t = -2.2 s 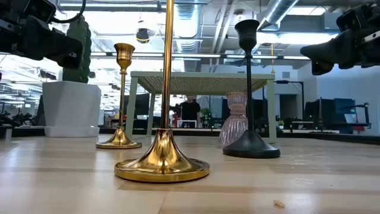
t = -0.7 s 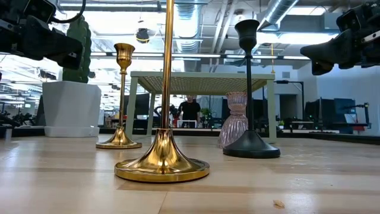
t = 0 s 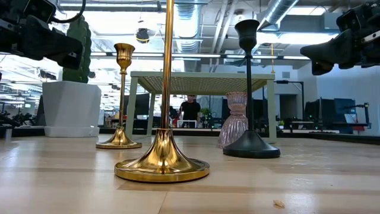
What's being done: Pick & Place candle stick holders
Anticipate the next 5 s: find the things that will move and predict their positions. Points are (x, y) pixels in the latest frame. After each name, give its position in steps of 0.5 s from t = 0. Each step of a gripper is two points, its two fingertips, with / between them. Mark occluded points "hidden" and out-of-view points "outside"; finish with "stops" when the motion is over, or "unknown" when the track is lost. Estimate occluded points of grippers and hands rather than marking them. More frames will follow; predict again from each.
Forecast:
robot's left gripper: (85, 49)/(84, 49) (85, 49)/(84, 49) (85, 49)/(84, 49) (85, 48)/(85, 48) (85, 47)/(85, 47) (86, 47)/(85, 46) (91, 57)/(91, 56) (101, 79)/(101, 79) (102, 91)/(101, 91) (108, 102)/(108, 102) (119, 117)/(118, 117)

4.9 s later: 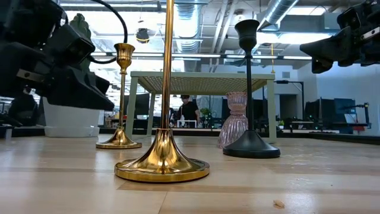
short gold candlestick holder: (121, 96) (121, 96) (121, 96) (121, 96) (123, 96) (123, 95) (136, 50) (156, 24) (166, 37) (168, 50) (168, 55)
robot's left gripper: (117, 112)/(116, 112) (126, 119)/(121, 118) (136, 109)/(128, 106) (134, 108)/(131, 107) (133, 107)/(133, 106) (132, 106)/(132, 105) (147, 50)/(147, 50) (166, 25)/(166, 25) (174, 49)/(174, 49) (169, 57)/(169, 57) (164, 64)/(165, 64)

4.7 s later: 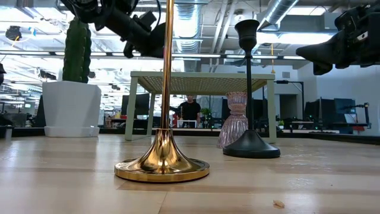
short gold candlestick holder: (169, 52) (168, 57) (168, 59) stops
robot's left gripper: (167, 59)/(167, 59) (164, 65)/(165, 65) (167, 71)/(168, 71) (167, 71)/(172, 71) (165, 64)/(172, 63) (150, 46)/(153, 44) (118, 17)/(111, 11) (68, 44)/(67, 44) (9, 70)/(8, 70) outside outside

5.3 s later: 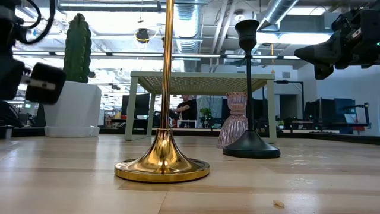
black candlestick holder: hidden hidden hidden hidden hidden (32, 76) (84, 38) (132, 17) (177, 24) (200, 39) (204, 48)
robot's left gripper: outside (6, 106)/outside outside outside outside (44, 95)/(42, 94) (101, 67)/(100, 66) (152, 14)/(152, 13) (187, 32)/(188, 32) (206, 55)/(207, 55) (206, 64)/(206, 64)

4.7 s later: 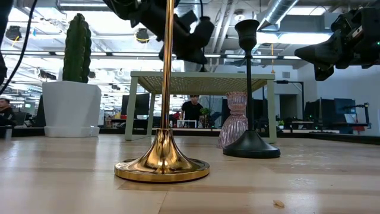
black candlestick holder: (204, 47) (204, 48) (203, 51) (203, 51) (203, 51) (203, 51) (203, 51) (203, 51) (203, 51) (201, 51) (195, 53)
green perforated metal shelf: (201, 107) (201, 107) (201, 107) (201, 107) (201, 107) (201, 107) (201, 107) (201, 107) (201, 107) (199, 107) (192, 107)
robot's left gripper: (206, 64)/(206, 64) (205, 67)/(205, 66) (203, 67)/(206, 67) (199, 58)/(204, 58) (188, 41)/(190, 40) (176, 38)/(176, 38) (146, 26)/(146, 26) (137, 33)/(137, 33) stops
robot's right gripper: (295, 54)/(295, 54) (295, 54)/(295, 54) (295, 54)/(295, 54) (295, 54)/(295, 54) (295, 49)/(295, 49) (270, 52)/(270, 52) (224, 54)/(224, 54) (204, 71)/(204, 71) (205, 73)/(205, 73) (197, 76)/(197, 76) (192, 68)/(192, 68)

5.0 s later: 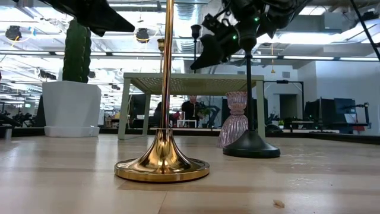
robot's left gripper: (137, 33)/(137, 33) (137, 33)/(137, 33) (137, 33)/(137, 33) (137, 33)/(137, 33) (137, 33)/(137, 33) (137, 33)/(137, 33) (137, 34)/(137, 34) (133, 48)/(132, 48) (134, 39)/(134, 39) (133, 35)/(133, 35) (133, 35)/(133, 35)
robot's right gripper: (192, 68)/(192, 68) (194, 70)/(194, 70) (194, 67)/(194, 67) (194, 65)/(194, 65) (195, 65)/(195, 65) (195, 73)/(195, 73) (204, 70)/(204, 70) (242, 62)/(242, 62) (282, 56)/(282, 56) (300, 53)/(300, 53) (275, 75)/(272, 77)

